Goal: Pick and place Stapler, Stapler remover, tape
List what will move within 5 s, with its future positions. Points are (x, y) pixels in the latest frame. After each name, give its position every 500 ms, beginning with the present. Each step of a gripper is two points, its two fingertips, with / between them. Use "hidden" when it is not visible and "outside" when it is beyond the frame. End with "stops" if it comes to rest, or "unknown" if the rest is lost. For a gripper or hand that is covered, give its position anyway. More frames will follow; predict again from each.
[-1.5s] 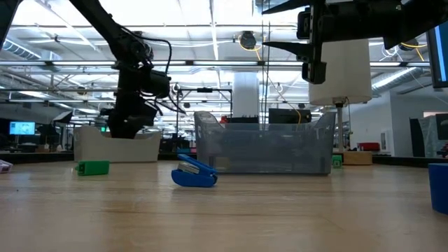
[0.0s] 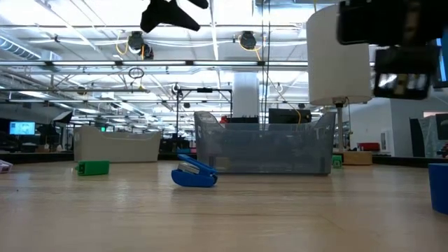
blue tape roll: (444, 188) (444, 188) (444, 188) (444, 188) (445, 184) hidden hidden (428, 87) (297, 22) (249, 11) (241, 7)
robot's left gripper: (201, 26)/(209, 7) (188, 48)/(194, 29) (170, 36)/(169, 17) (169, 32)/(164, 13) (169, 30)/(163, 11) (169, 30)/(163, 10) (169, 30)/(163, 10) (172, 24)/(168, 2) (175, 7)/outside outside (228, 3)/outside
robot's right gripper: (412, 2)/(404, 52) outside outside outside outside outside outside (445, 133)/(445, 136) (286, 35)/(287, 39) (244, 22)/(245, 24) (240, 17)/(240, 19)

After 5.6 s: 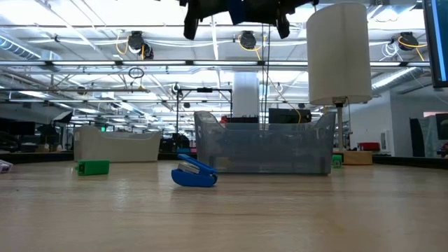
blue tape roll: (237, 7) (211, 44) (173, 95) (149, 114) (135, 123) (141, 137) (141, 139) hidden hidden hidden hidden
robot's left gripper: outside (228, 35)/(229, 31) (188, 103)/(190, 101) (152, 123)/(154, 123) (144, 127)/(146, 127) (148, 145)/(150, 145) (146, 148)/(151, 147) (145, 142)/(154, 140) (160, 95)/(168, 88) (190, 64)/(196, 56) (192, 68)/(198, 61)
robot's right gripper: (234, 16)/(235, 18) (242, 24)/(244, 34) (261, 39)/(262, 51) (259, 37)/(262, 50) (258, 40)/(262, 53) (258, 40)/(262, 53) (258, 40)/(262, 53) (258, 41)/(262, 53) (271, 57)/(275, 67) (316, 92)/(324, 97) (339, 111)/(356, 113)

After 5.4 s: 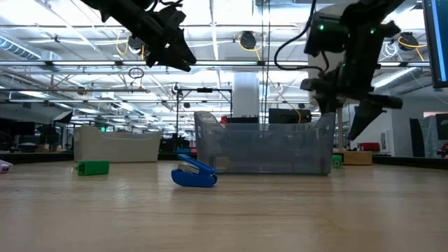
small green stapler: (336, 161) (336, 161) (338, 161) (349, 162) (346, 150) (323, 94) (298, 58) (274, 29) (250, 1) (250, 1) (249, 5)
robot's left gripper: (191, 69)/(197, 62) (191, 69)/(197, 62) (190, 69)/(196, 64) (190, 69)/(196, 63) (196, 65)/(201, 56) (204, 46)/(208, 31) (219, 7)/outside (224, 1)/outside outside (243, 11)/outside (242, 16)/outside
robot's right gripper: (326, 134)/(351, 139) (327, 152)/(351, 158) (330, 160)/(355, 167) (341, 164)/(352, 167) (338, 157)/(345, 159) (317, 100)/(321, 105) (287, 25)/(287, 32) (264, 2)/(262, 11) outside/(244, 1) outside/(244, 2) outside/(243, 5)

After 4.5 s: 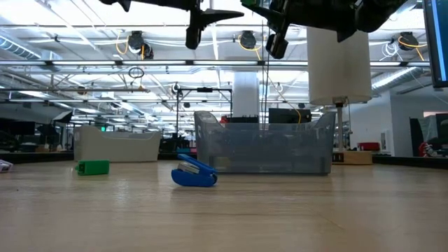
small green stapler: (250, 1) (249, 5) (248, 7) (240, 10) (238, 12) (239, 10) (198, 8) (87, 8) hidden hidden hidden
robot's left gripper: (243, 11)/outside (242, 16)/outside (243, 8)/(244, 3) (242, 11)/(244, 1) (243, 13)/(244, 5) (243, 12)/(244, 5) (212, 14)/(213, 6) (47, 41)/(53, 33) outside outside outside
robot's right gripper: outside/(244, 2) outside/(243, 5) (244, 0)/(242, 9) (237, 1)/(236, 10) (233, 5)/(232, 14) outside/(236, 9) outside/(248, 23) stops

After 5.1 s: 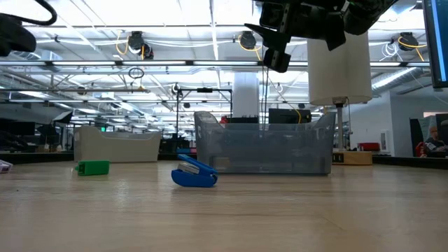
small green stapler: (92, 168) (92, 168) (92, 168) (92, 168) (92, 168) (92, 168) (90, 168) (86, 167) (105, 140) (130, 107) (153, 31)
robot's left gripper: outside outside outside outside (92, 88)/(116, 76) (92, 147)/(117, 143) (87, 163)/(113, 162) (82, 179)/(101, 180) (106, 164)/(107, 164) (122, 146)/(125, 145) (154, 13)/(155, 10)

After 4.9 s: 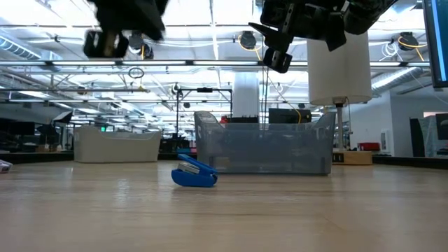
robot's left gripper: (165, 39)/(166, 35) outside outside outside outside outside outside outside outside outside outside

